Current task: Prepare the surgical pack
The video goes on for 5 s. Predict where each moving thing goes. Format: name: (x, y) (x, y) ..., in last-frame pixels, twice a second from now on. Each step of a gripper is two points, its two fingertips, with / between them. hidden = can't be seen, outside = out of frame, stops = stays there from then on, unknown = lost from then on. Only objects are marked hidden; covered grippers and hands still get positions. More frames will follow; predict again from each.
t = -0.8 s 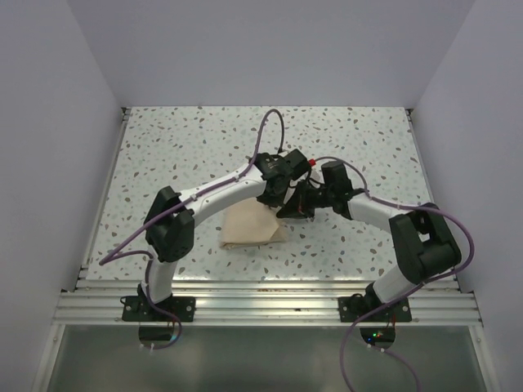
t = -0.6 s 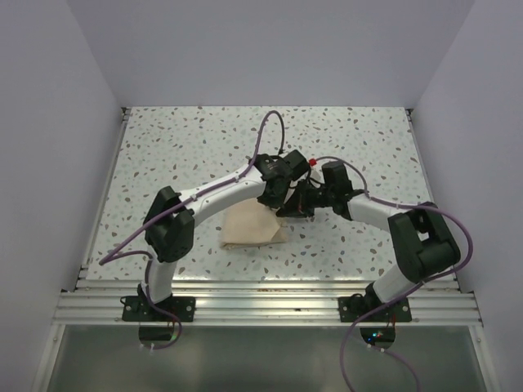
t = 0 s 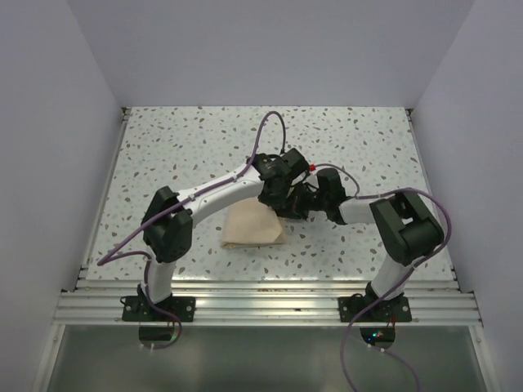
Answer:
beige folded cloth pack: (257, 207) (259, 207) (261, 209) (261, 212) (261, 215) (263, 216) (264, 216) (266, 219) (267, 222) stops
robot's left gripper: (273, 206)/(273, 206) (274, 207)/(275, 207) (277, 209)/(277, 210) (278, 214)/(279, 214) (278, 215)/(278, 215) (280, 217)/(280, 218) (280, 219)/(280, 219) (277, 227)/(286, 231) (282, 229)/(291, 233) (285, 250)/(292, 253) (286, 253)/(293, 256)
robot's right gripper: (272, 213)/(272, 213) (285, 206)/(285, 206) (275, 203)/(275, 203) (291, 200)/(291, 200) (275, 204)/(275, 204) (294, 203)/(294, 203) (276, 231)/(276, 231) (304, 214)/(304, 214) (297, 191)/(297, 191) (291, 223)/(291, 223) (293, 202)/(293, 202)

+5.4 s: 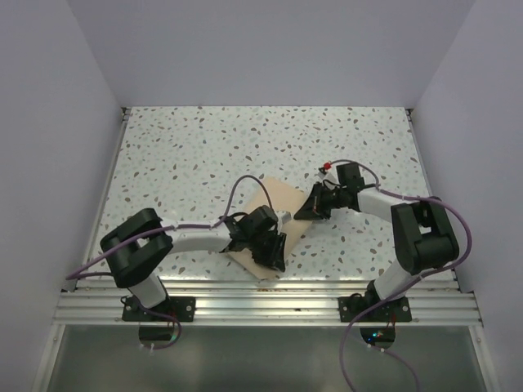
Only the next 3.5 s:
beige folded cloth pack: (268, 226) (273, 211) (274, 199) stops
robot's left gripper: (278, 267)/(284, 269) (269, 251)/(275, 252) (253, 225)/(262, 226) (240, 184)/(248, 182) (228, 179)/(236, 176) (198, 189)/(208, 186) (188, 195)/(199, 192) (192, 210)/(211, 204)
robot's right gripper: (295, 216)/(295, 216) (300, 217)/(300, 217) (302, 196)/(302, 196) (287, 160)/(287, 160) (286, 163)/(286, 163) (248, 211)/(248, 211) (261, 239)/(261, 239) (271, 243)/(296, 232)

